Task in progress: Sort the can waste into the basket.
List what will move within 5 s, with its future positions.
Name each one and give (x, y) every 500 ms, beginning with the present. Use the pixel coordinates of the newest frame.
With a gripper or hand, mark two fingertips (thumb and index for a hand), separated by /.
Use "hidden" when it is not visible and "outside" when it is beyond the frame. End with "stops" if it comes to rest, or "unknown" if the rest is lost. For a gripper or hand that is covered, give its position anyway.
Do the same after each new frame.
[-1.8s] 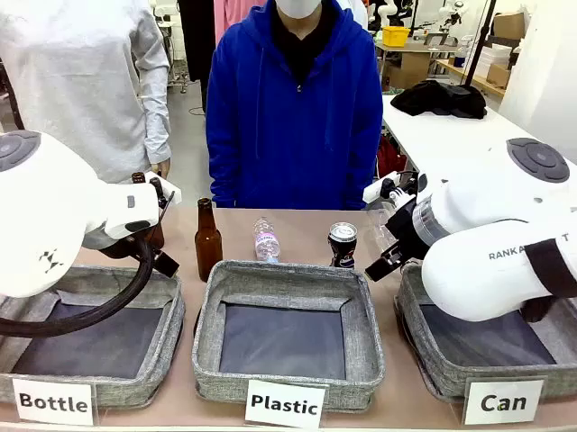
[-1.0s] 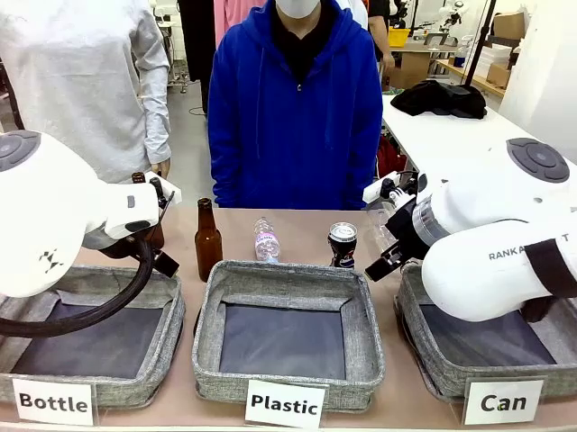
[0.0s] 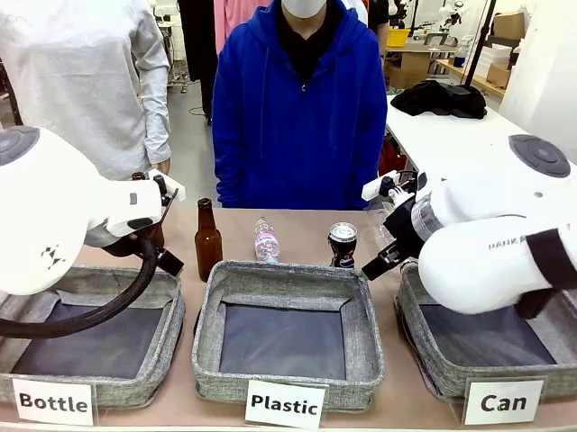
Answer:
small plastic bottle with pink label: (266, 242) (266, 242) (266, 242) (266, 242) (266, 242) (266, 242) (266, 242) (266, 242) (267, 232) (268, 277) (268, 321)
hand on the left: outside outside outside outside outside (243, 200)/(234, 202) (270, 196)/(269, 207) (279, 232)/(276, 242) (279, 214)/(276, 227) (285, 251)/(281, 270) (292, 288)/(286, 314)
robot's left gripper: (179, 276)/(148, 255) (169, 234)/(145, 227) outside outside outside outside outside outside outside outside outside
robot's right gripper: (396, 254)/(366, 274) (428, 233)/(398, 232) (534, 212)/(523, 182) outside outside outside (554, 216)/(538, 191) (434, 201)/(416, 205) (419, 202)/(401, 210) (398, 206)/(387, 223) (384, 219)/(377, 239)

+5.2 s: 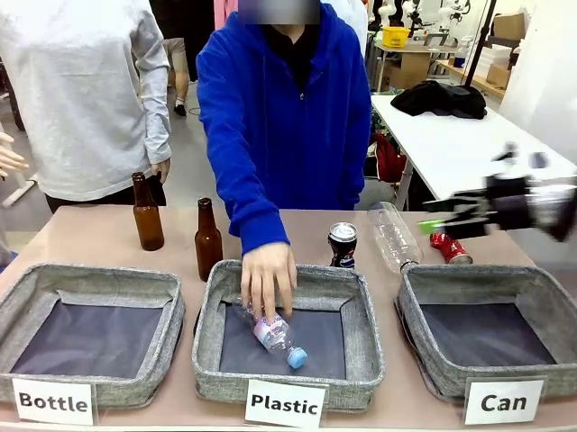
small plastic bottle with pink label: (270, 330) (265, 329) (263, 331) (264, 331) (264, 331) (264, 331) (264, 331) (264, 331) (264, 331) (258, 334) (248, 337)
large clear plastic bottle: (395, 238) (395, 238) (395, 238) (395, 238) (395, 238) (395, 238) (398, 227) (393, 198) (305, 263) (285, 310) (287, 312)
hand on the left: (295, 287)/(288, 316) (257, 180)/(252, 185) outside outside outside outside outside outside outside outside outside
hand on the right: outside outside outside outside outside (372, 207)/(397, 210) (373, 214)/(415, 220) (372, 187)/(412, 187) (320, 233)/(324, 252) (293, 241)/(292, 265) (299, 202)/(309, 212)
robot's right gripper: (435, 210)/(428, 227) (563, 221)/(562, 229) (503, 217)/(498, 227) (413, 215)/(405, 235) (372, 230)/(363, 254) (365, 248)/(359, 274) (497, 205)/(491, 230) outside outside outside (459, 204)/(451, 222)

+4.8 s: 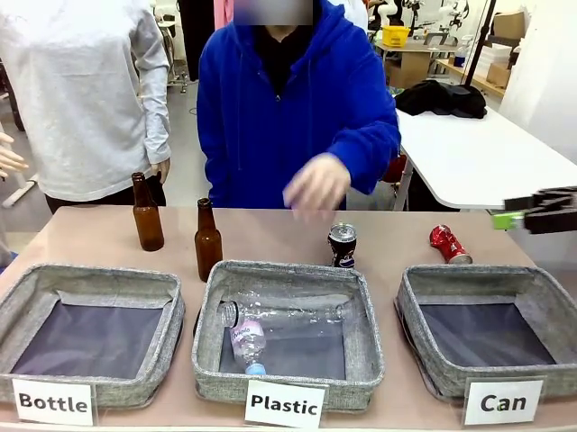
brown glass bottle: (147, 215) (147, 215) (147, 215) (147, 215) (147, 215) (147, 215) (147, 215) (147, 215) (138, 209) (110, 205) (105, 261)
crushed black can: (343, 247) (343, 247) (343, 247) (343, 247) (343, 247) (342, 247) (341, 246) (340, 245) (345, 240) (375, 223) (465, 248)
hand on the left: outside outside outside outside outside outside outside outside (155, 228)/(125, 222) (129, 223)/(92, 212) (119, 262)/(85, 269)
hand on the right: (286, 198)/(296, 212) (319, 208)/(330, 212) outside outside outside outside outside outside outside outside outside
robot's right gripper: (499, 207)/(490, 220) (413, 213)/(407, 234) (398, 225)/(393, 248) (382, 244)/(379, 268) (353, 247)/(354, 268) (338, 247)/(340, 266) (330, 251)/(331, 261) (329, 253)/(331, 262) (331, 252)/(332, 258) (354, 222)/(356, 229) (436, 251)/(447, 265)

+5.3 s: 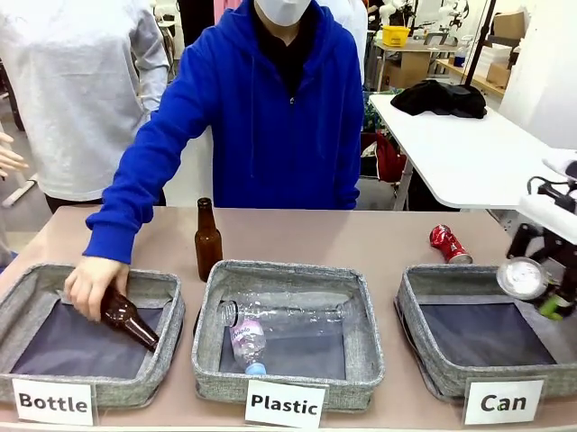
brown glass bottle: (208, 243) (208, 243) (208, 243) (208, 243) (208, 243) (208, 243) (208, 243) (208, 243) (208, 243) (177, 226) (140, 254)
crushed black can: (532, 283) (529, 300) (501, 320) (476, 334) (477, 338) (478, 342) stops
hand on the left: (122, 296)/(96, 320) (126, 246)/(116, 262) (142, 168)/(144, 175) outside outside outside outside (216, 210)/(189, 223) (222, 233)/(203, 244) (184, 211)/(171, 224) (155, 241)/(139, 258)
robot's right gripper: (511, 292)/(531, 308) (519, 299)/(549, 324) (510, 293)/(551, 328) (506, 278)/(545, 319) (502, 236)/(526, 256) (493, 209)/(522, 190) (491, 204)/(518, 179) (493, 205)/(520, 181) (493, 205)/(521, 181) (484, 217)/(493, 195) (473, 196)/(441, 187)

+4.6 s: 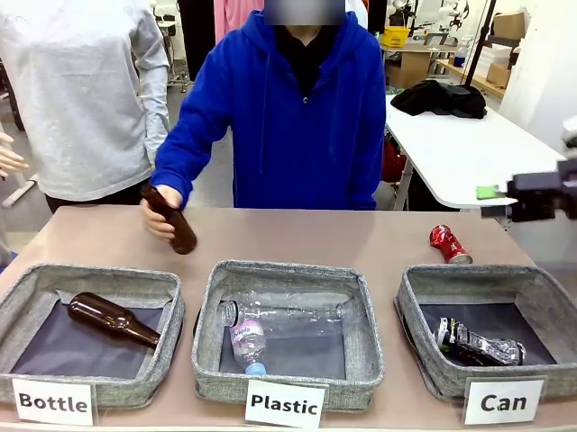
brown glass bottle: (171, 222) (132, 262) (92, 302) (74, 325) (68, 337) stops
crushed red can: (450, 246) (450, 246) (450, 246) (450, 246) (450, 246) (450, 246) (450, 246) (450, 246) (450, 246) (453, 231) (473, 242)
hand on the left: (177, 206)/(164, 220) (149, 249)/(133, 267) (122, 292)/(102, 315) (124, 270)/(109, 288) (147, 203)/(141, 211) (239, 206)/(230, 207) outside outside outside outside outside
robot's right gripper: (480, 214)/(478, 194) (479, 203)/(442, 197) (515, 230)/(472, 235) (482, 237)/(445, 241) (470, 242)/(434, 245) (468, 251)/(432, 251) (463, 253)/(433, 253) (459, 253)/(436, 254) (452, 253)/(440, 253) (453, 237)/(441, 237) (455, 218)/(446, 222)

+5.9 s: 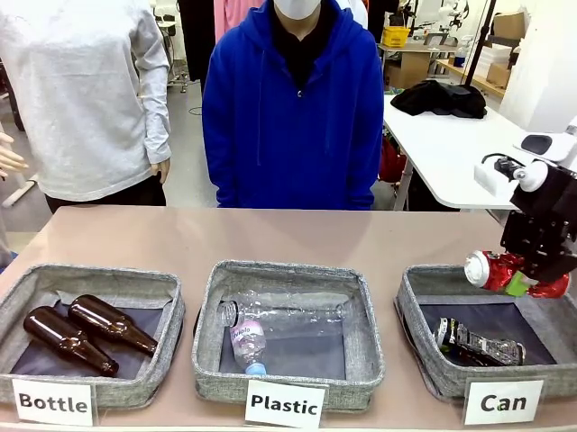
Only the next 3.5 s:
crushed red can: (517, 275) (469, 323) (468, 328) (466, 320) (468, 318) (469, 315) stops
robot's right gripper: (499, 277)/(513, 294) (499, 269)/(520, 297) (499, 270)/(525, 303) (494, 252)/(511, 240) (486, 204)/(498, 147) (482, 177)/(506, 113) stops

